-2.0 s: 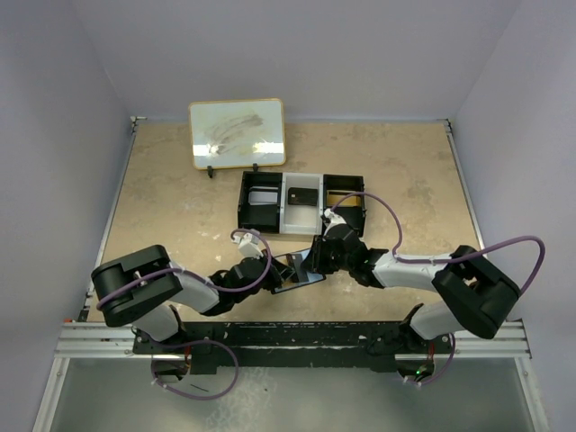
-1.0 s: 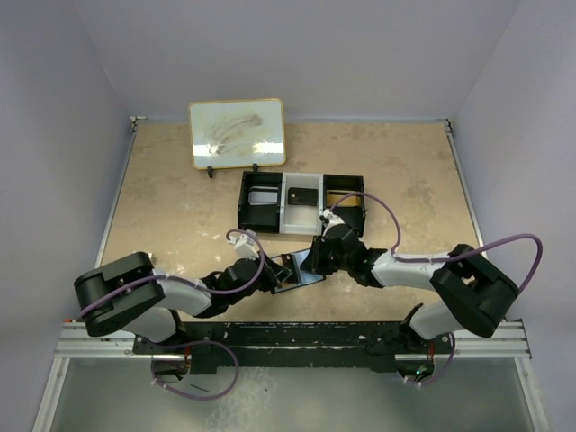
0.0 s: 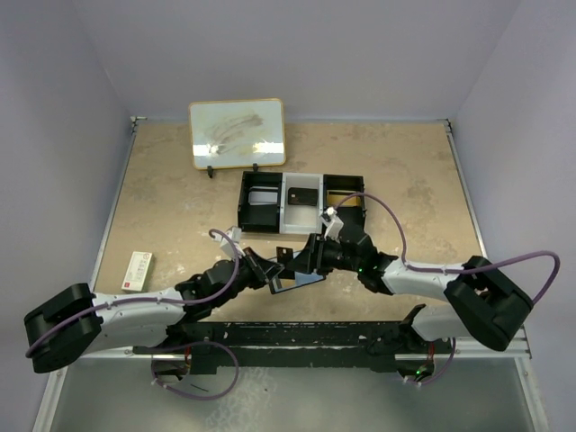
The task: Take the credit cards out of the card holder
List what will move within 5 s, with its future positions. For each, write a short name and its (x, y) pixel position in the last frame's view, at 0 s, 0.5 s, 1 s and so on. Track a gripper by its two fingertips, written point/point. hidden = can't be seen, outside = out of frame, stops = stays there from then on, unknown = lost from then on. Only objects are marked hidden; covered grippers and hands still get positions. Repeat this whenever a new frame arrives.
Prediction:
black credit card: (285, 263) (288, 259) (291, 255) (297, 238) (305, 198) hidden hidden hidden hidden hidden hidden
robot's left gripper: (283, 265)/(284, 265) (286, 263)/(286, 263) (283, 263)/(286, 262) (261, 265)/(273, 260) (238, 267)/(256, 262) (226, 265)/(246, 259) (223, 263)/(243, 258) (223, 262)/(242, 257) (223, 263)/(243, 257) (229, 265)/(249, 260) (252, 266)/(267, 262)
robot's right gripper: (287, 266)/(296, 266) (289, 263)/(292, 263) (294, 259)/(294, 259) (302, 241)/(302, 241) (310, 200)/(310, 200) (304, 193)/(304, 193) (306, 192)/(306, 192) (306, 189)/(306, 189) (306, 197)/(306, 190) (301, 186)/(308, 175) (299, 247)/(306, 245)

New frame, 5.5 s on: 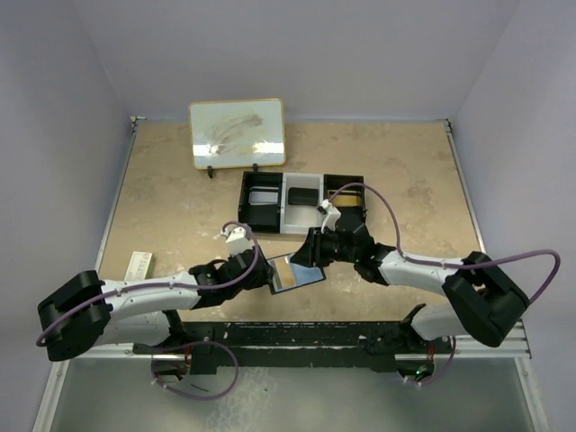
black card holder with blue sleeves: (295, 271) (295, 272) (297, 272) (299, 273) (300, 275) (301, 276) (308, 277) stops
gold credit card: (283, 273) (283, 273) (286, 273) (290, 273) (294, 274) (299, 276) (304, 277) (307, 277) (307, 277) (308, 277) (312, 275)
robot's left gripper: (264, 272)/(273, 270) (273, 271)/(277, 270) (276, 274)/(278, 273) (275, 274)/(277, 274) (274, 274)/(276, 274) (274, 275)/(276, 275) (273, 276)/(275, 276) (297, 266)/(302, 266) (302, 274)/(304, 274) (299, 275)/(301, 275) (294, 277)/(295, 277)
robot's right gripper: (291, 259)/(296, 258) (290, 271)/(293, 271) (292, 274)/(293, 274) (296, 275)/(296, 275) (302, 276)/(302, 276) (306, 277)/(306, 277) (313, 279)/(313, 279) (314, 279)/(314, 279) (312, 277)/(312, 277) (312, 276)/(312, 276) (319, 275)/(319, 275)

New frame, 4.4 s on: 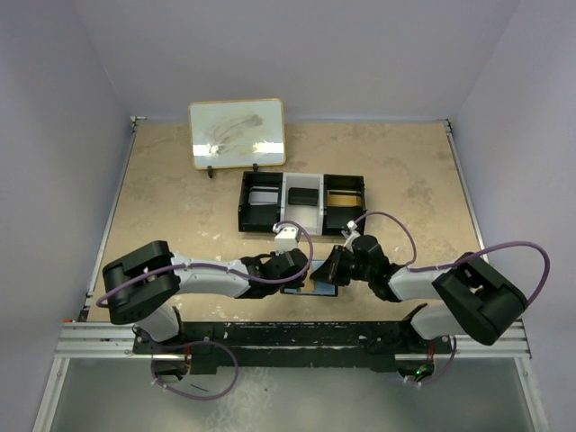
gold credit card: (307, 277) (310, 275) (315, 275) (315, 274) (315, 274) (315, 274) (325, 260) (334, 241) (336, 204) hidden hidden
robot's left gripper: (299, 275)/(301, 275) (294, 277)/(295, 277) (294, 277)/(296, 277) (305, 277)/(307, 277) (305, 279)/(307, 279) (305, 279)/(306, 279) (299, 280)/(301, 280) (293, 273)/(299, 273) (267, 267)/(283, 268) (252, 265)/(270, 265) (240, 261)/(260, 260)
robot's right gripper: (311, 275)/(311, 276) (317, 274)/(317, 274) (323, 274)/(323, 274) (323, 274)/(323, 274) (318, 274)/(319, 275) (315, 273)/(315, 273) (328, 262)/(328, 262) (334, 241)/(334, 241) (338, 201)/(338, 201) (348, 202)/(348, 202) (352, 196)/(352, 196)

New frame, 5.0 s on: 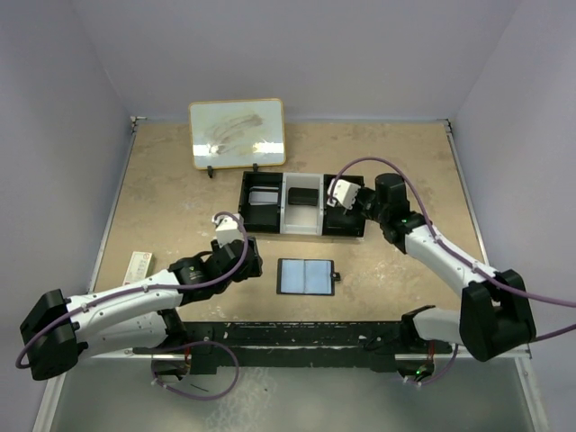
robot's left gripper: (240, 261)/(260, 260) (238, 261)/(258, 260) (239, 261)/(259, 261) (239, 262)/(259, 262) (239, 263)/(259, 263) (238, 264)/(258, 264) (237, 265)/(257, 265) (238, 262)/(258, 261) (228, 257)/(248, 254) (224, 256)/(243, 251) (222, 256)/(242, 250)
robot's right gripper: (351, 195)/(351, 195) (345, 193)/(345, 193) (340, 185)/(340, 185) (339, 187)/(339, 187) (339, 195)/(340, 189) (341, 203)/(344, 185) (344, 192)/(349, 175) (340, 163)/(367, 145) (331, 205)/(353, 203) (310, 242)/(331, 242) (284, 274)/(305, 273)

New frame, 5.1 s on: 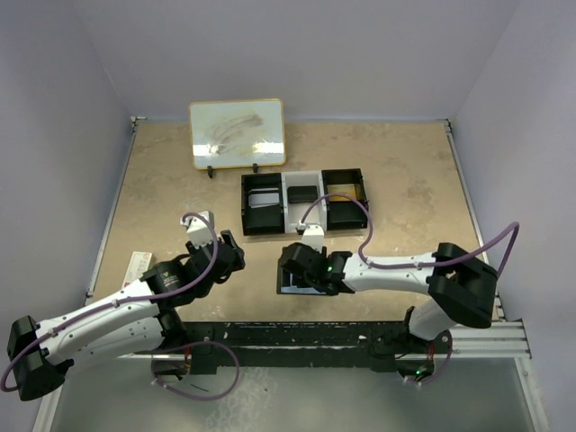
black card holder with blue sleeves: (306, 277) (306, 277) (304, 275) (303, 276) (304, 276) (304, 276) (303, 276) (300, 275) (293, 275) stops
robot's left gripper: (221, 256)/(241, 251) (221, 257)/(242, 252) (223, 258)/(243, 253) (237, 260)/(256, 256) (262, 268)/(276, 266) (270, 270)/(282, 270) (275, 276)/(282, 275) (277, 278)/(280, 278) stops
robot's right gripper: (285, 275)/(306, 274) (281, 276)/(305, 275) (294, 274)/(302, 273) (284, 273)/(300, 271) (308, 272)/(327, 273) (312, 275)/(331, 276) (310, 273)/(327, 273) (309, 273)/(325, 273) (303, 272)/(311, 272) (298, 271)/(309, 272) (293, 270)/(297, 271)

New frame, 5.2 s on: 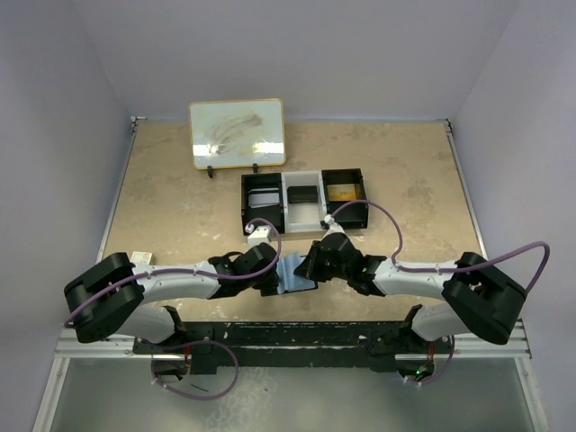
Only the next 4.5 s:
robot's left gripper: (277, 279)/(279, 279) (278, 279)/(279, 279) (271, 276)/(272, 276) (269, 274)/(270, 274) (269, 259)/(275, 259) (241, 227)/(260, 225) (186, 213)/(213, 207) (142, 196)/(167, 183) (109, 190)/(137, 170) (102, 189)/(129, 168)
robot's right gripper: (295, 272)/(295, 272) (291, 270)/(291, 270) (316, 260)/(324, 262) (304, 262)/(305, 262) (310, 259)/(315, 259) (319, 218)/(342, 211) (342, 188)/(376, 182) (390, 163)/(425, 170) (406, 142)/(445, 145) (404, 148)/(443, 150)

